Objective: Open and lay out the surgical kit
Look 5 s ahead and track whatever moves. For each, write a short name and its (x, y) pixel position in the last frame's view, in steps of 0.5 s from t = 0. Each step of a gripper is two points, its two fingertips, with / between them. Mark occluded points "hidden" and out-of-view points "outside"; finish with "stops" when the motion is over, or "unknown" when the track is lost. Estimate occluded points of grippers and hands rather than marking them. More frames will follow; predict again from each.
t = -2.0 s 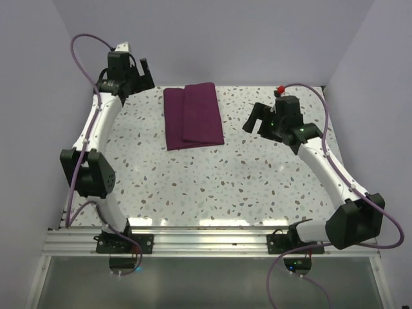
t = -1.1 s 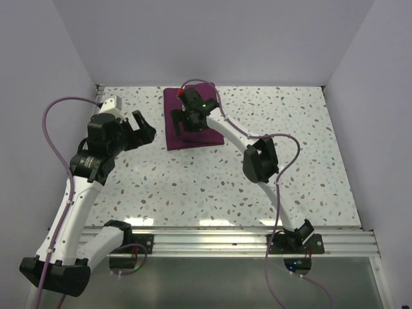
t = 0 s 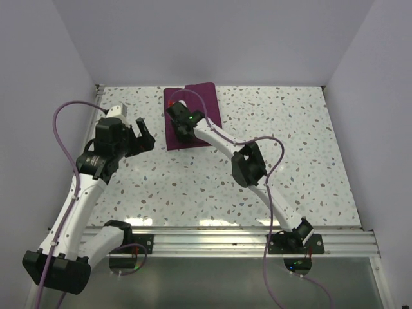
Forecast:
purple cloth wrap: (193, 117) (193, 117) (201, 119) (209, 121) (216, 122) (212, 123) (194, 127) stops
robot's left gripper: (132, 145)/(153, 140) (134, 142)/(156, 137) (161, 126)/(182, 126) (194, 129)/(212, 134) (194, 140)/(197, 141) (148, 115)/(148, 115) (115, 147)/(138, 141) (116, 155)/(139, 149) stops
robot's right gripper: (183, 140)/(190, 137) (191, 136)/(191, 136) (242, 110)/(242, 110) (260, 136)/(281, 136) (263, 135)/(285, 136) (257, 104)/(278, 107) (242, 102)/(259, 107) (243, 102)/(254, 106) (247, 100)/(254, 103) (251, 102)/(251, 102) (252, 103)/(252, 103)

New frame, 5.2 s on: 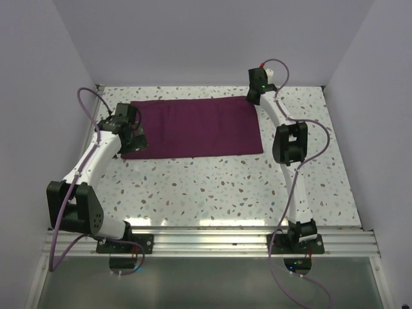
purple cloth wrap: (194, 128) (194, 127) (190, 131) (188, 134) (187, 134) (187, 134) (187, 134) (187, 134) (187, 134) (188, 134) (192, 133)
robot's right gripper: (253, 101)/(253, 101) (250, 104)/(250, 104) (235, 123)/(235, 123) (206, 141)/(227, 139) (203, 135)/(216, 133) (204, 145)/(210, 143) (209, 148)/(211, 148) (209, 145)/(210, 145) (208, 146)/(211, 145) (212, 145)/(212, 145) (252, 104)/(259, 104)

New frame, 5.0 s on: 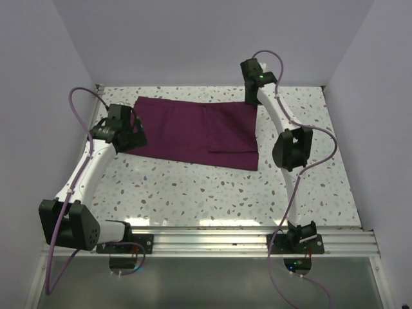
robot's left gripper: (118, 150)/(141, 143) (118, 151)/(142, 144) (119, 155)/(142, 149) (119, 158)/(142, 152) stops
robot's right gripper: (252, 104)/(259, 104) (236, 107)/(256, 107) (199, 140)/(212, 137) (213, 146)/(214, 145) (215, 127)/(215, 127) (240, 111)/(240, 111) (248, 105)/(267, 103) (208, 138)/(214, 137) (212, 146)/(218, 145) (210, 148)/(216, 147) (215, 148)/(215, 148)

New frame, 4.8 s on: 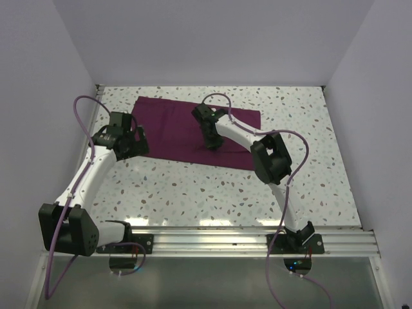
purple cloth wrap: (192, 134) (192, 134) (193, 135) (193, 147) (186, 173) stops
steel instrument tray: hidden hidden hidden (191, 130) (191, 132) (191, 132) (191, 132) (191, 132) (191, 132) (191, 132) (193, 143)
thin steel tweezers: hidden hidden hidden (210, 130) (210, 133) (210, 133) (210, 133) (210, 133) (210, 133) (210, 133) (213, 144)
slim steel scalpel handle: hidden hidden hidden (213, 131) (213, 133) (213, 133) (213, 133) (213, 133) (213, 133) (213, 133) (215, 145)
robot's left gripper: (122, 158)/(145, 152) (122, 157)/(145, 151) (122, 151)/(145, 144) (115, 130)/(139, 121) (109, 135)/(132, 122) (130, 132)/(151, 127) (155, 115)/(163, 113) (160, 124)/(167, 123) (163, 130)/(167, 129) (166, 133)/(166, 133) (167, 135)/(167, 135)
robot's right gripper: (213, 148)/(215, 148) (217, 145)/(217, 145) (220, 139)/(220, 139) (228, 208)/(228, 208) (249, 231)/(269, 218) (217, 170)/(238, 166) (206, 132)/(215, 131) (218, 131)/(226, 131) (217, 135)/(220, 135) (220, 134)/(220, 134) (222, 139)/(222, 139)

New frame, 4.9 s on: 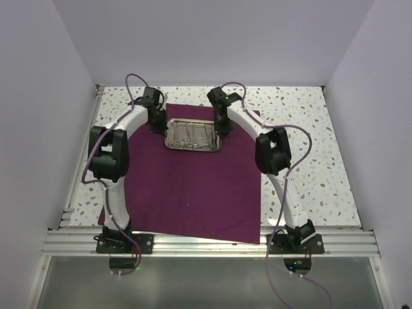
steel instrument tray: (193, 135) (192, 165) (194, 187) (196, 194) stops
thin steel tweezers: (212, 136) (213, 167) (216, 189) (218, 196) (218, 196) (218, 196) (218, 196) (218, 196) (216, 192) (205, 150) (203, 129)
slim steel scalpel handle: (215, 137) (216, 168) (219, 190) (221, 197) stops
robot's left gripper: (166, 134)/(166, 134) (163, 161)/(163, 161) (165, 188)/(165, 188) (150, 187)/(171, 186) (146, 179)/(168, 179) (146, 178)/(168, 179) (146, 178)/(168, 179) (146, 178)/(168, 179) (146, 178)/(168, 179) (146, 176)/(168, 176) (148, 168)/(170, 168)
robot's right gripper: (222, 137)/(222, 137) (223, 162)/(223, 162) (227, 196)/(227, 196) (219, 184)/(230, 182) (217, 199)/(221, 198) (214, 204)/(217, 203) (215, 205)/(219, 204) (219, 207)/(219, 207) (217, 197)/(217, 197) (201, 156)/(201, 156) (194, 134)/(203, 136)

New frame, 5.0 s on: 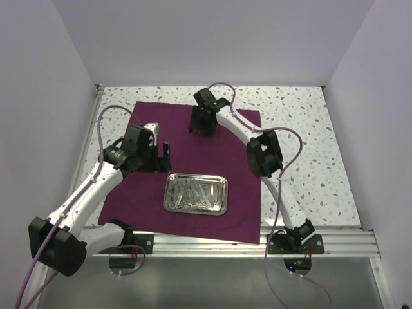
slim steel scalpel handle: (221, 197) (221, 197) (221, 197) (221, 197) (221, 197) (221, 197) (212, 175) (206, 145) (209, 133) (210, 129) (210, 127)
robot's left gripper: (148, 167)/(170, 168) (151, 164)/(173, 164) (153, 164)/(174, 165) (152, 168)/(173, 170) (152, 169)/(173, 170) (152, 168)/(173, 170) (152, 170)/(173, 171) (152, 170)/(173, 171) (151, 162)/(173, 163) (156, 158)/(178, 159) (191, 171)/(210, 178)
robot's right gripper: (192, 132)/(203, 135) (207, 135)/(223, 138) (213, 176)/(224, 175) (217, 190)/(225, 190) (216, 193)/(223, 192) (220, 195)/(220, 195) (215, 177)/(215, 177) (207, 139)/(207, 139) (206, 124)/(207, 124) (207, 129)/(219, 130) (237, 123)/(256, 125)

